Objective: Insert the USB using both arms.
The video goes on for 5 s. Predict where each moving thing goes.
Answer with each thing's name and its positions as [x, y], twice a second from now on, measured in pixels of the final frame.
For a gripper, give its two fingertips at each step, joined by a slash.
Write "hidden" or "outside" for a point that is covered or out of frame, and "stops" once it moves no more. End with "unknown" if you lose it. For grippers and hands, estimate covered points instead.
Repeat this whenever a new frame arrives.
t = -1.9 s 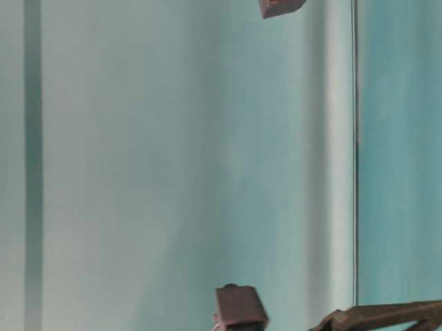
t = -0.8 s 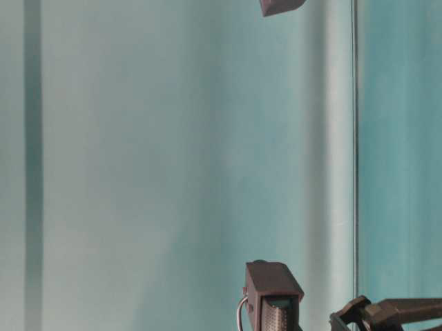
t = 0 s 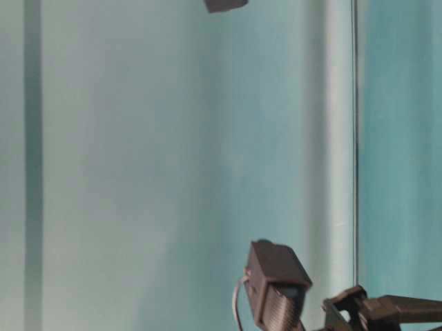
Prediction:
black USB plug: hidden hidden hidden [241, 7] [241, 29] [241, 50] [239, 72] [225, 109] [238, 117] [244, 120] [251, 124]
black USB socket: hidden hidden [268, 305] [222, 276] [228, 250] [233, 223] [241, 199] [253, 177] [254, 175] [260, 171] [265, 168]
left gripper: outside outside [269, 311]/[268, 305] [218, 276]/[232, 277] [220, 250]/[240, 251] [223, 224]/[247, 224] [229, 201]/[258, 200] [240, 177]/[270, 177] [240, 175]/[270, 174] [245, 172]/[275, 171] [251, 168]/[280, 167]
right gripper: outside outside outside [233, 1]/[249, 1] [233, 25]/[250, 23] [233, 49]/[250, 45] [230, 74]/[249, 67] [216, 111]/[236, 105] [229, 118]/[249, 112] [235, 122]/[255, 116] [242, 127]/[262, 120]

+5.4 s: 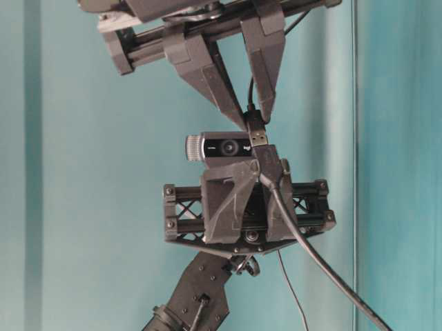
black USB plug: [256, 127] [258, 127] [260, 129] [261, 133] [267, 140] [267, 139] [266, 135] [261, 134] [305, 145] [372, 136] [416, 114]
black USB socket: [269, 165] [268, 161] [267, 157] [269, 160] [275, 167] [275, 166] [271, 160] [265, 157] [313, 168] [383, 164] [430, 148]
left gripper: [255, 165]/[285, 164] [253, 160]/[283, 159] [252, 156]/[281, 155] [254, 157]/[283, 155] [259, 157]/[288, 155] [258, 153]/[287, 151] [254, 145]/[282, 144] [249, 142]/[277, 141] [300, 156]/[320, 156] [377, 153]/[383, 154] [434, 137]/[433, 141]
right gripper: [247, 130]/[267, 123] [248, 131]/[269, 123] [250, 132]/[271, 125] [251, 138]/[273, 131] [257, 147]/[279, 141] [257, 145]/[280, 140] [254, 139]/[277, 136] [249, 138]/[301, 132] [196, 87]/[249, 86] [162, 53]/[207, 56] outside

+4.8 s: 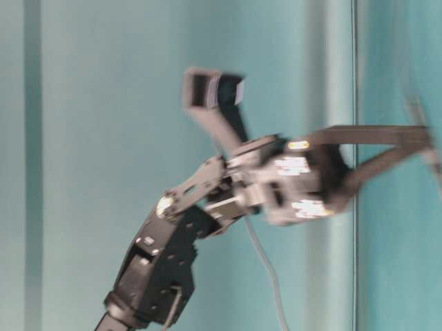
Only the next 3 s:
left gripper: [428, 137]/[425, 139] [441, 139]/[441, 143] [422, 135]/[412, 136] [313, 183]/[306, 183] [149, 264]/[154, 262] outside outside

